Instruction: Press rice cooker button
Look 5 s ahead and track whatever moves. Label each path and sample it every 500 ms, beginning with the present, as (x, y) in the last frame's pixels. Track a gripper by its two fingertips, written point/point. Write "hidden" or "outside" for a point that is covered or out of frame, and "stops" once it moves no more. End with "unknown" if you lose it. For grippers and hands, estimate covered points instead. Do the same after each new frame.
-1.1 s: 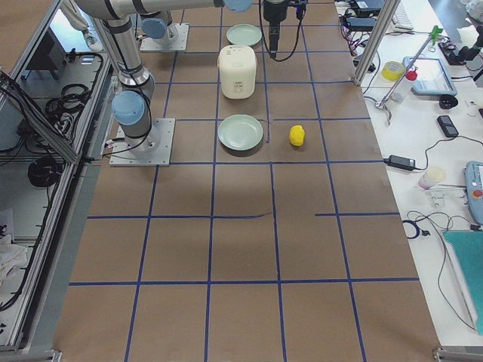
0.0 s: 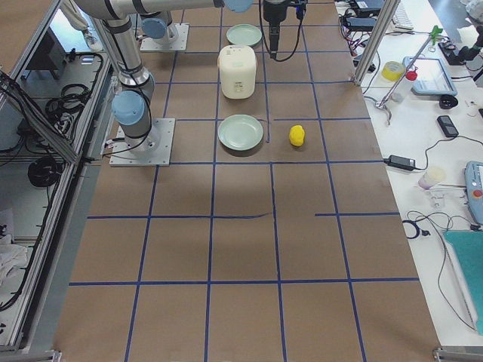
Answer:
cream rice cooker: (238, 72) (238, 72) (238, 72) (238, 72) (238, 72) (238, 72) (238, 72) (238, 71) (238, 68) (238, 64) (238, 59)
black robot gripper: (272, 58)/(274, 58) (271, 59)/(273, 59) (269, 60)/(270, 60) (259, 61)/(260, 61) (248, 63)/(250, 63) (239, 64)/(241, 64) (237, 66)/(239, 66) (243, 63)/(246, 63) (254, 61)/(256, 61) (263, 61)/(265, 61) (273, 61)/(275, 61)

